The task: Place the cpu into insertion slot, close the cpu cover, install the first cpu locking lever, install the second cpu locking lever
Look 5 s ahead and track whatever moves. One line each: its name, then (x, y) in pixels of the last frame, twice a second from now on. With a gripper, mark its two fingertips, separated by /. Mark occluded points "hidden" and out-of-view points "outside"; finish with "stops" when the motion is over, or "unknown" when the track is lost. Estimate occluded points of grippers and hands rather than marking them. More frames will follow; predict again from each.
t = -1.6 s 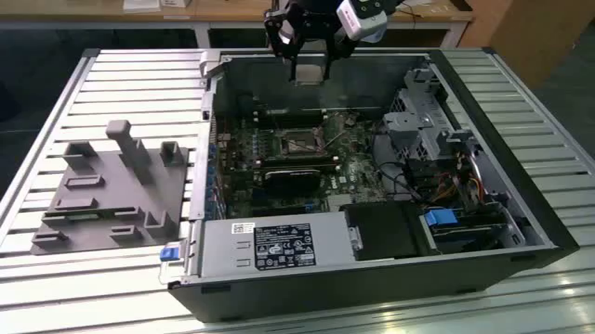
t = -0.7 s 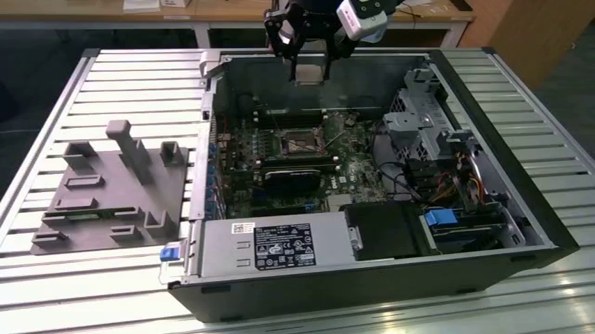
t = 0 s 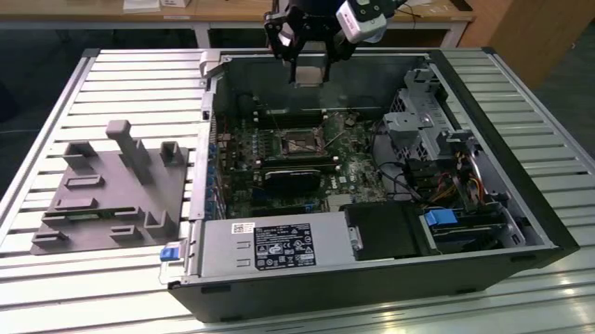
silver CPU chip: (309, 76) (308, 80) (308, 84) (308, 89) (307, 93) (307, 97) (307, 101) (306, 104) (306, 108) stops
gripper: (321, 87)/(295, 87) (321, 90)/(295, 91) (321, 94)/(295, 95) (320, 98)/(295, 99) (320, 102)/(294, 103) (319, 106)/(294, 106) (318, 109)/(294, 109) (318, 111)/(294, 112) (317, 115)/(293, 115) stops

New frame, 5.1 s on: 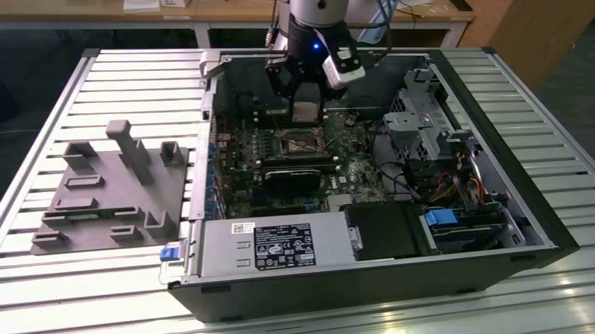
gripper: (318, 120)/(294, 119) (318, 121)/(294, 119) (318, 123)/(294, 119) (318, 125)/(295, 119) (318, 126)/(295, 119) (317, 128)/(296, 119) (317, 129)/(297, 119) (317, 131)/(297, 120) stops

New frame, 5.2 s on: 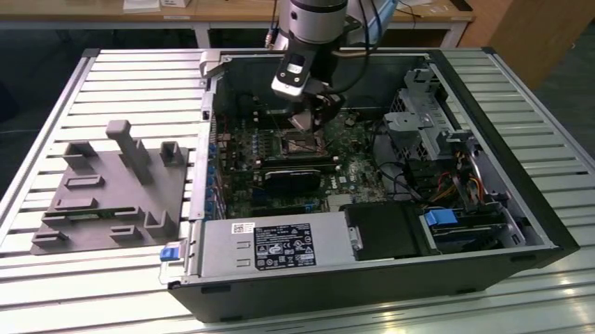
gripper: (315, 135)/(301, 121) (314, 137)/(302, 121) (313, 138)/(303, 122) (312, 139)/(304, 123) (311, 141)/(305, 124) (310, 143)/(306, 126) stops

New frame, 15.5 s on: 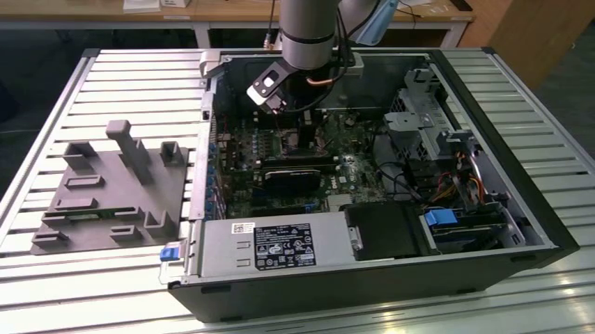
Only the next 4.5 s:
gripper: (304, 151)/(302, 132) (304, 151)/(302, 132) (304, 149)/(302, 135) (303, 147)/(302, 139) (303, 143)/(303, 142) (303, 143)/(303, 143) (303, 141)/(303, 141) (303, 138)/(303, 138) (304, 134)/(304, 134) (304, 130)/(304, 130)

